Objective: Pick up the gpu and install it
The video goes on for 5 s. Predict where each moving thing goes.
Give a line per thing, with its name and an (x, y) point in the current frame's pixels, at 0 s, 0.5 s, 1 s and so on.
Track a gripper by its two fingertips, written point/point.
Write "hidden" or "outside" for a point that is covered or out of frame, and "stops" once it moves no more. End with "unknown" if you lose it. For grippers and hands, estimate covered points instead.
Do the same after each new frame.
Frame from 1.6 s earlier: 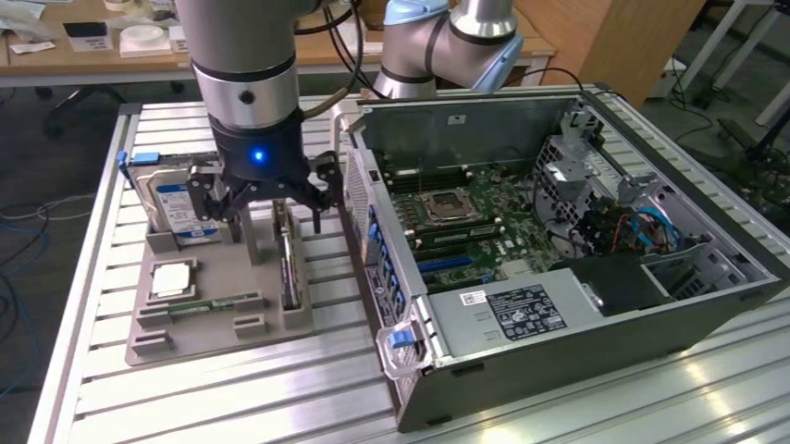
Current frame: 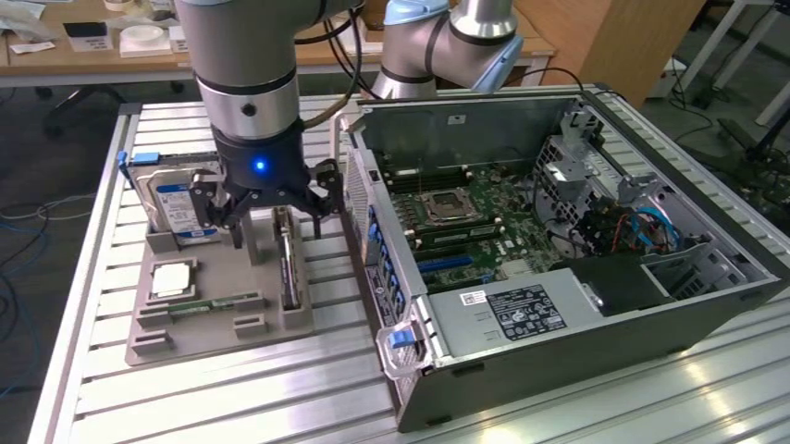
black two-finger gripper: (237, 248)/(317, 238) (238, 249)/(317, 239) (238, 250)/(317, 240) (239, 253)/(318, 243) (240, 256)/(318, 246) (241, 259)/(318, 250) (242, 263)/(318, 253) (242, 265)/(318, 255) stops

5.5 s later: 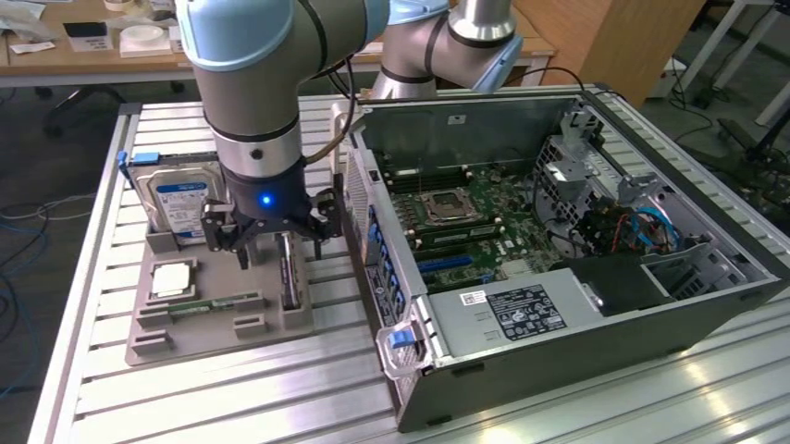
black two-finger gripper: (244, 269)/(318, 259) (251, 271)/(312, 263) (259, 271)/(305, 265) (263, 271)/(302, 266) (266, 271)/(303, 266) stops

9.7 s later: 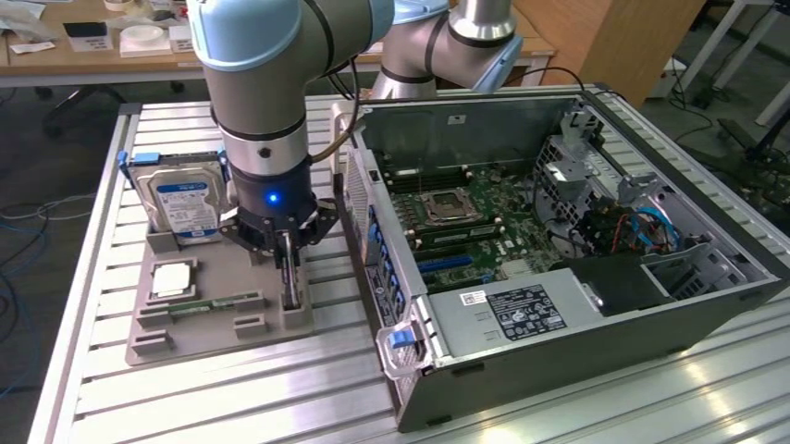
graphics card: (288, 258) (288, 258) (288, 258) (288, 258) (287, 253) (286, 248) (286, 243) (285, 238) (284, 229) (283, 220) (281, 211)
black two-finger gripper: (278, 269)/(298, 266) (278, 269)/(298, 266) (278, 269)/(298, 266) (278, 269)/(298, 266) (277, 264)/(297, 261) (276, 258)/(297, 256) (276, 253)/(297, 251) (275, 247)/(296, 245) (274, 238)/(295, 236) (273, 229)/(294, 226) (272, 220)/(293, 217)

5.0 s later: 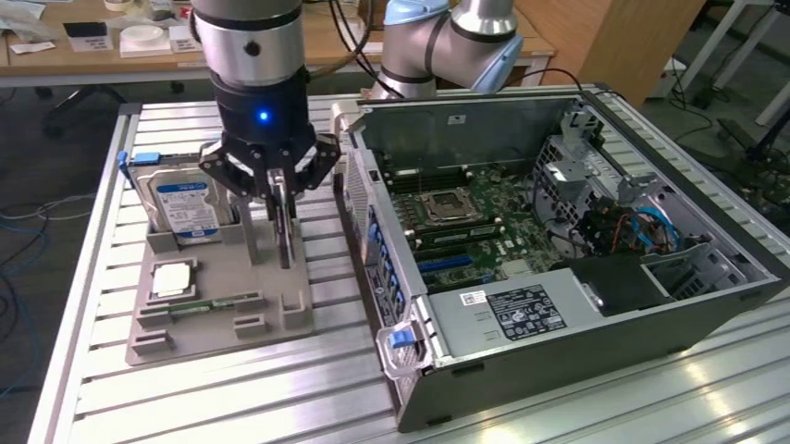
graphics card: (281, 211) (280, 201) (279, 190) (278, 180) (276, 170) (275, 162) (274, 154) (273, 150) stops
black two-finger gripper: (272, 220)/(293, 217) (270, 209)/(292, 207) (268, 199)/(291, 196) (267, 188)/(290, 186) (265, 178)/(289, 176) (263, 169)/(288, 167) (262, 162)/(288, 159) (261, 158)/(287, 156) stops

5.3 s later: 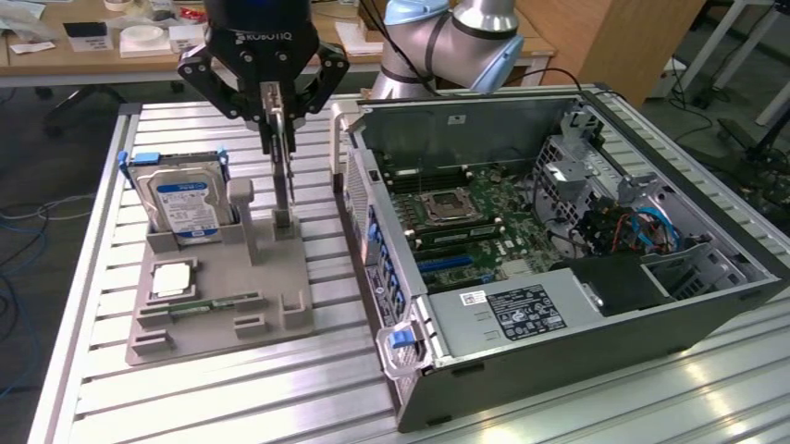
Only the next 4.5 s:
graphics card: (279, 146) (279, 146) (282, 145) (288, 143) (300, 141) (313, 140) (326, 140) (338, 139) (347, 138) (357, 137)
black two-finger gripper: (267, 154)/(293, 152) (267, 154)/(293, 152) (270, 153)/(295, 151) (275, 152)/(300, 149) (286, 149)/(311, 148) (299, 148)/(324, 147) (313, 147)/(337, 146) (324, 146)/(348, 145) (333, 146)/(357, 144) (343, 145)/(366, 143)

